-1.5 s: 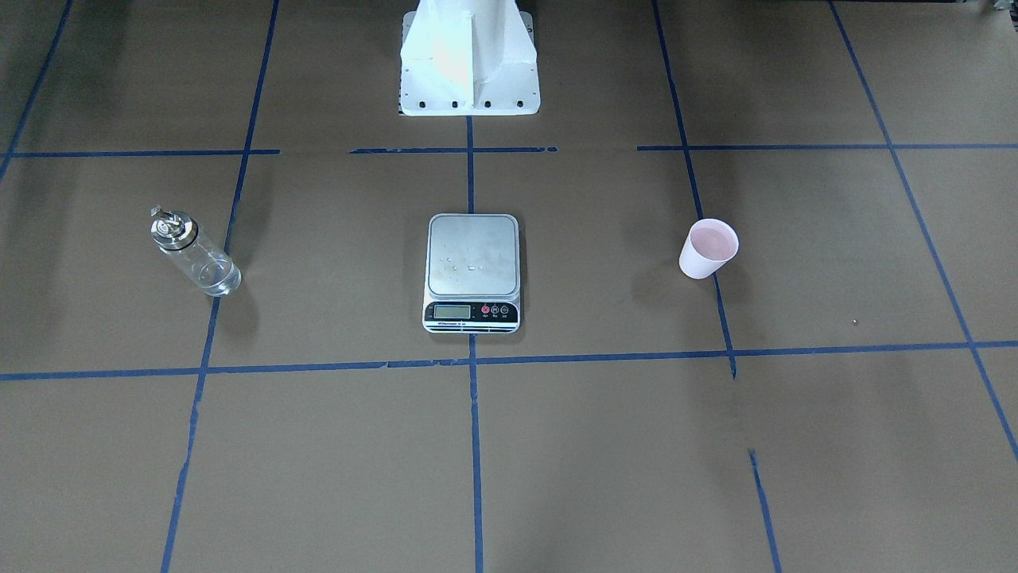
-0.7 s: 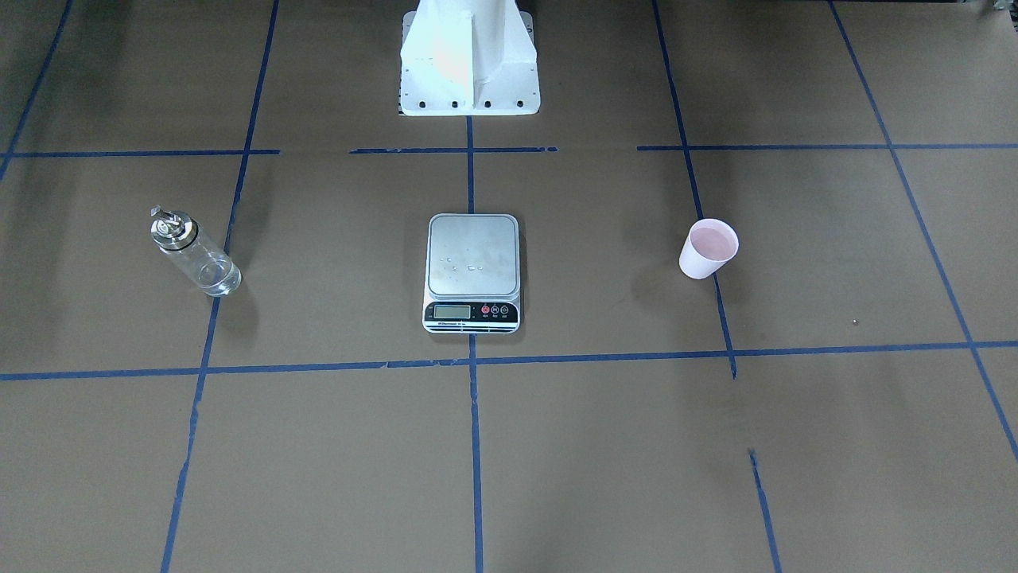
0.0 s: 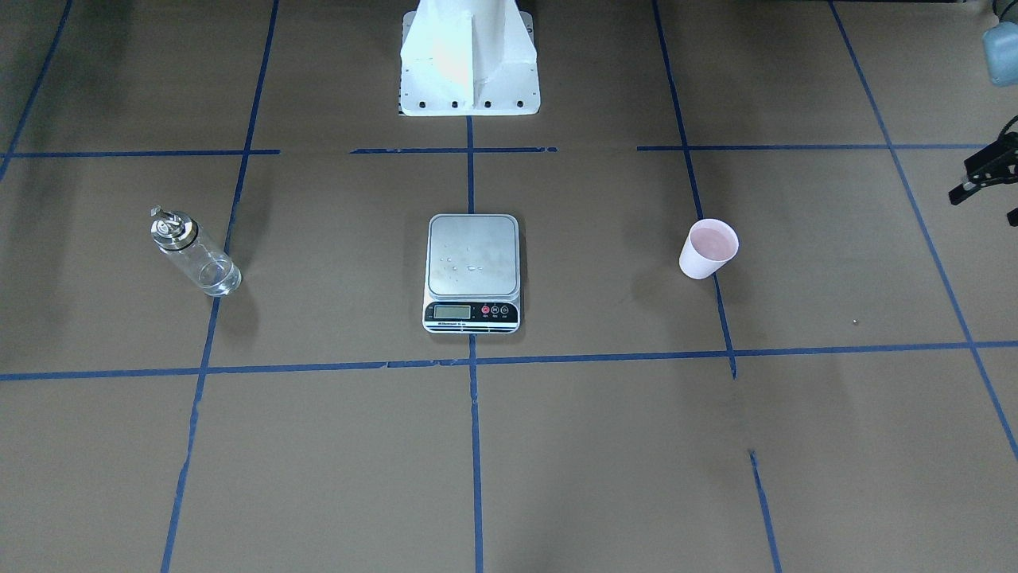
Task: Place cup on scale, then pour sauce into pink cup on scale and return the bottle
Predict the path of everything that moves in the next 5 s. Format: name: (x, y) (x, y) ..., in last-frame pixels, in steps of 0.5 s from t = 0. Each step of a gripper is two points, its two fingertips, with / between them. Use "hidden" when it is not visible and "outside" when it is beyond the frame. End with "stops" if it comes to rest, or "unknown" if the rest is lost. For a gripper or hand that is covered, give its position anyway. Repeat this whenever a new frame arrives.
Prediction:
pink cup: (708, 248) (708, 248) (708, 248) (705, 247) (694, 242) (684, 236) (650, 230) (556, 220) (491, 219) (476, 235) (470, 243)
robot's left gripper: (1007, 221)/(952, 201) (853, 233)/(802, 219) (771, 237)/(721, 228) (754, 240)/(708, 234) (743, 242)/(712, 238) (724, 241)/(722, 240) (683, 225)/(681, 225) (595, 203)/(593, 203) (504, 214)/(502, 214) (492, 234)/(490, 234) (498, 238)/(496, 238)

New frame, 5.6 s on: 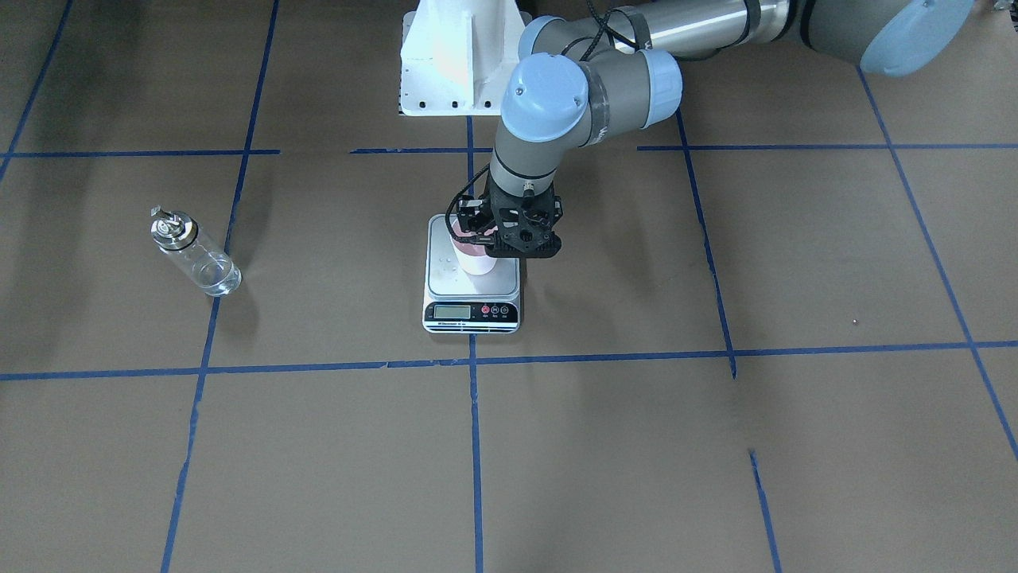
robot's left gripper: (515, 239)/(483, 238) (538, 215)/(497, 210) (623, 203)/(582, 196) (652, 211)/(610, 203) (709, 232)/(664, 223) (802, 251)/(752, 241) (867, 257)/(813, 247) stops
robot's right gripper: outside outside (41, 179)/outside (121, 149)/(65, 170) (210, 160)/(152, 173) (251, 184)/(192, 189) (243, 210)/(183, 211) (232, 216)/(170, 215) (237, 219)/(177, 219) (227, 227)/(166, 227) (229, 244)/(168, 242)

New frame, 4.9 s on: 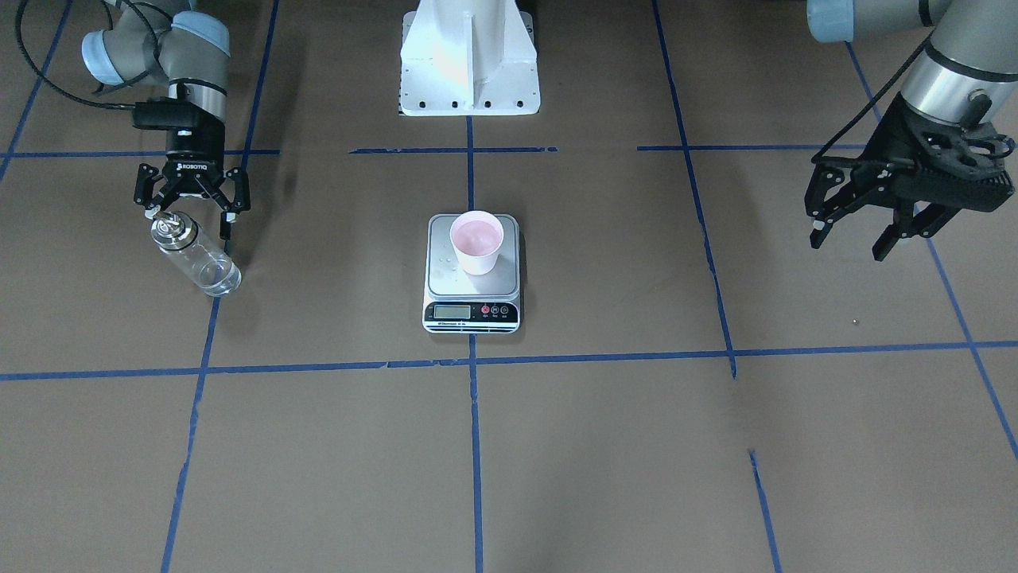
clear glass bottle with metal spout: (197, 255) (198, 255) (198, 256) (199, 256) (224, 262) (274, 258) (320, 256) (347, 253) (356, 247) (358, 243) (361, 239)
robot's left gripper: (873, 255)/(815, 243) (874, 253)/(816, 241) (875, 251)/(816, 239) (876, 250)/(817, 238) (879, 251)/(819, 239) (882, 250)/(822, 239) (897, 250)/(836, 238) stops
robot's right gripper: (222, 238)/(160, 236) (248, 258)/(187, 259) (243, 263)/(183, 266) (227, 273)/(175, 274) (246, 281)/(200, 282) (301, 283)/(253, 281) (344, 277)/(299, 275) (361, 276)/(320, 270) (362, 266)/(326, 255) (365, 256)/(337, 241) (362, 257)/(340, 242)

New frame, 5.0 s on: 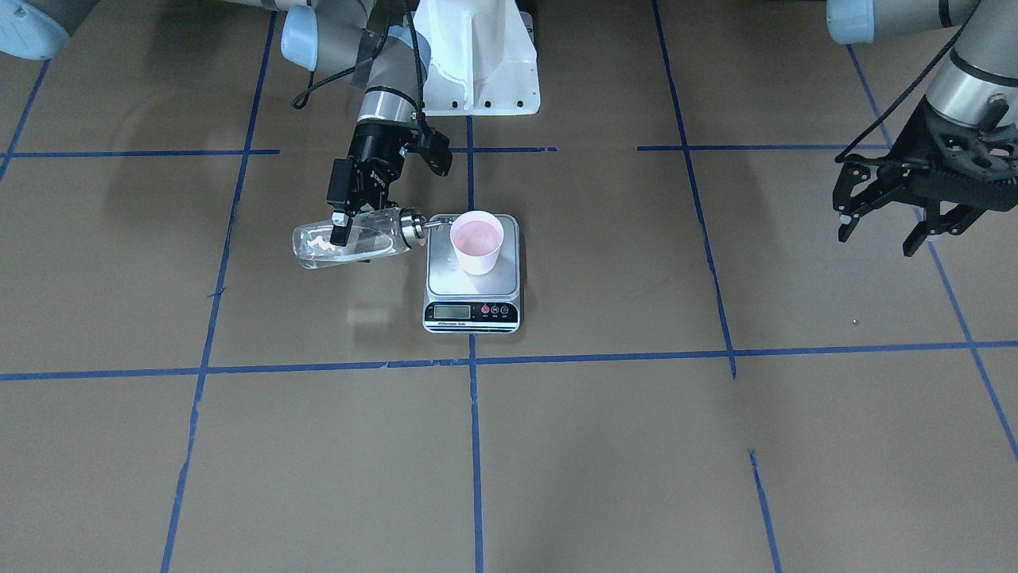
clear glass bottle with metal spout: (361, 239) (361, 240) (361, 239) (361, 237) (361, 234) (359, 228) (357, 222) (355, 217) (352, 215) (355, 214) (322, 221)
robot's right gripper: (362, 257)/(341, 242) (358, 262)/(342, 245) (356, 261)/(343, 243) (351, 259)/(345, 240) (352, 256)/(350, 237) (350, 246)/(353, 227) (348, 244)/(353, 224) (341, 238)/(344, 218) (354, 235)/(339, 214) (364, 235)/(328, 222) (310, 239)/(264, 235)

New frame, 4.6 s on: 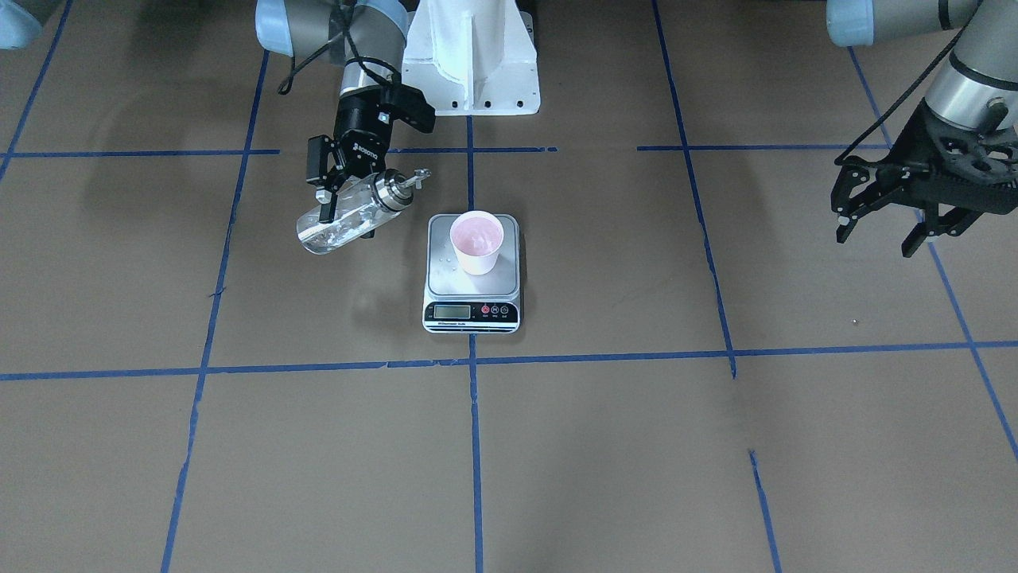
clear glass bottle with metal spout: (356, 213) (309, 224) (261, 236) (213, 247) (216, 251) (218, 256) stops
robot's right gripper: (355, 236)/(315, 226) (295, 241)/(247, 238) (256, 253)/(211, 251) (239, 267)/(195, 264) (241, 272)/(198, 268) (242, 277)/(199, 274) (243, 280)/(200, 277) (251, 274)/(191, 270) (261, 254)/(202, 253) (248, 234)/(190, 234) (212, 219)/(154, 222)

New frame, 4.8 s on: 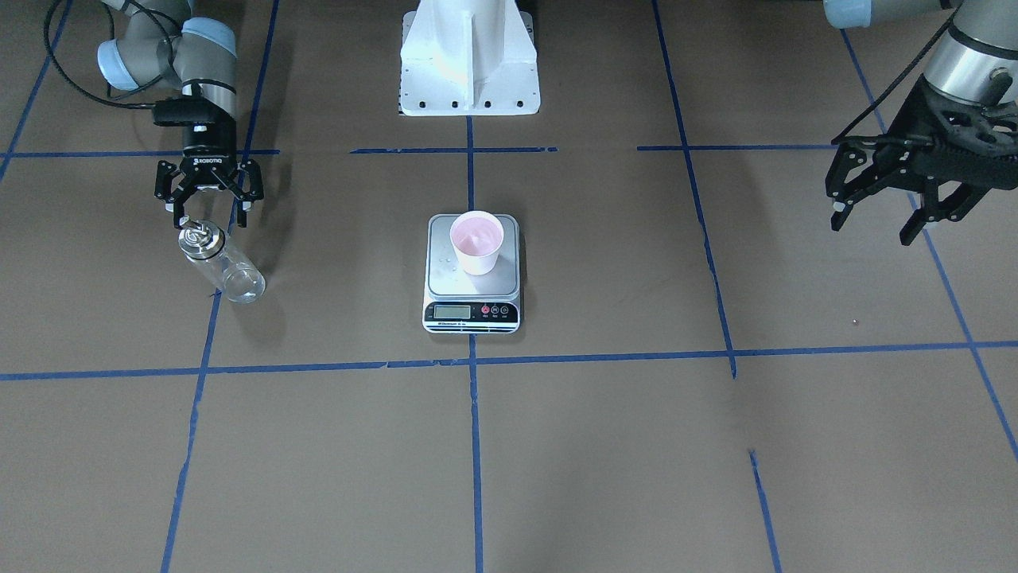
robot's left gripper: (901, 239)/(837, 225) (902, 237)/(837, 224) (902, 241)/(838, 227) (902, 247)/(838, 234) (918, 264)/(855, 249) (966, 289)/(904, 271) outside/(965, 274) outside outside outside outside
robot's right gripper: (232, 224)/(174, 226) (187, 214)/(130, 219) (124, 215)/(67, 221) (35, 239)/outside outside outside outside outside outside stops

